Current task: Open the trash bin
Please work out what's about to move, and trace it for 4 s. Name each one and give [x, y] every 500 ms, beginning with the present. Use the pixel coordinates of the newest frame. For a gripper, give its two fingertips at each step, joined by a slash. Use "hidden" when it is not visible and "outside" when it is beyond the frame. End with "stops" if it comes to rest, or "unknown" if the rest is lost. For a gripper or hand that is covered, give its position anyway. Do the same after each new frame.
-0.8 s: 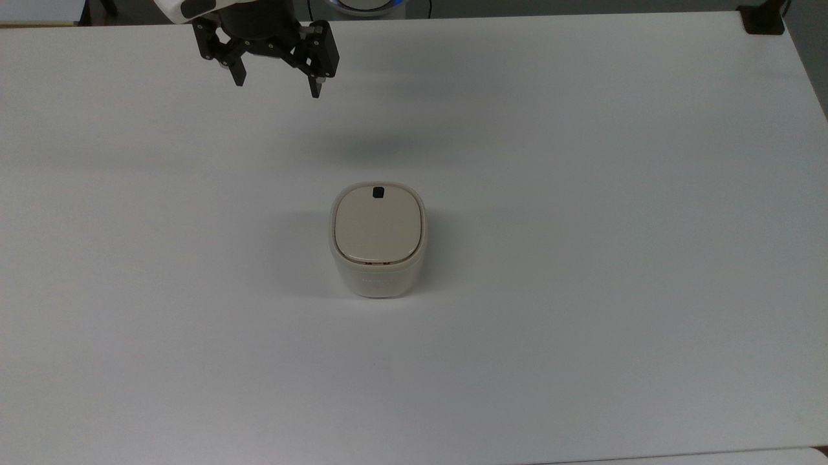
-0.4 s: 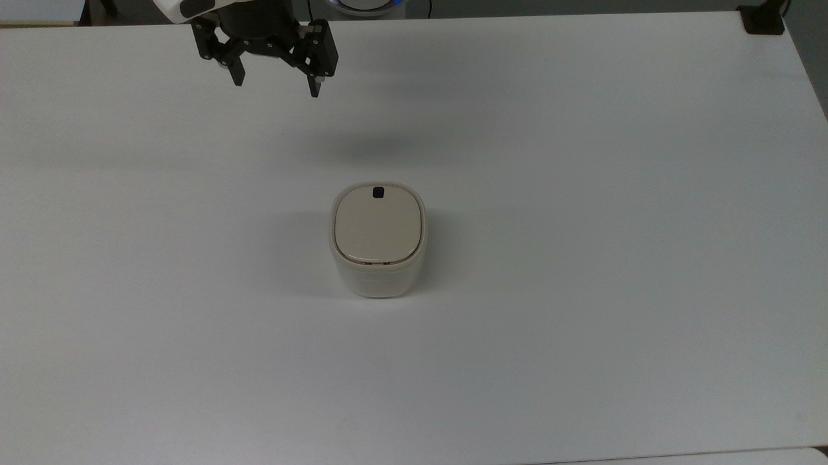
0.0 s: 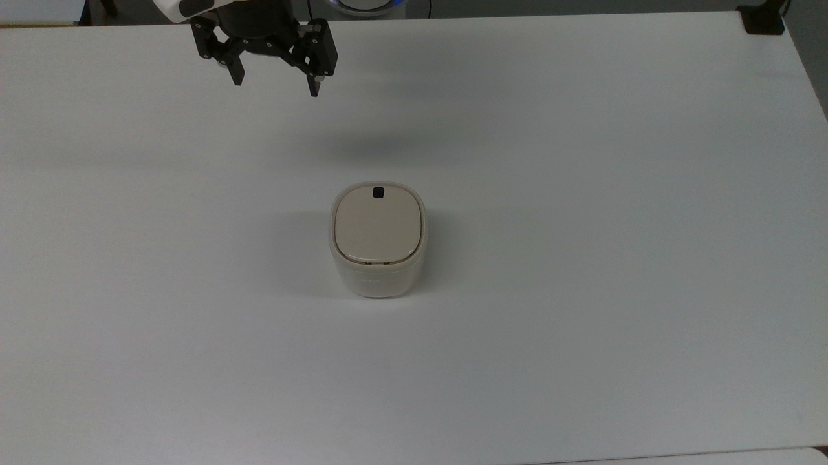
gripper: [245, 84]/[313, 93] [245, 81]/[313, 90] [241, 76]/[309, 83] [243, 77]/[308, 83] [243, 77]/[307, 83] [266, 84]/[291, 84] [344, 133]/[345, 133] [371, 196]/[371, 196] [382, 204]/[383, 204]

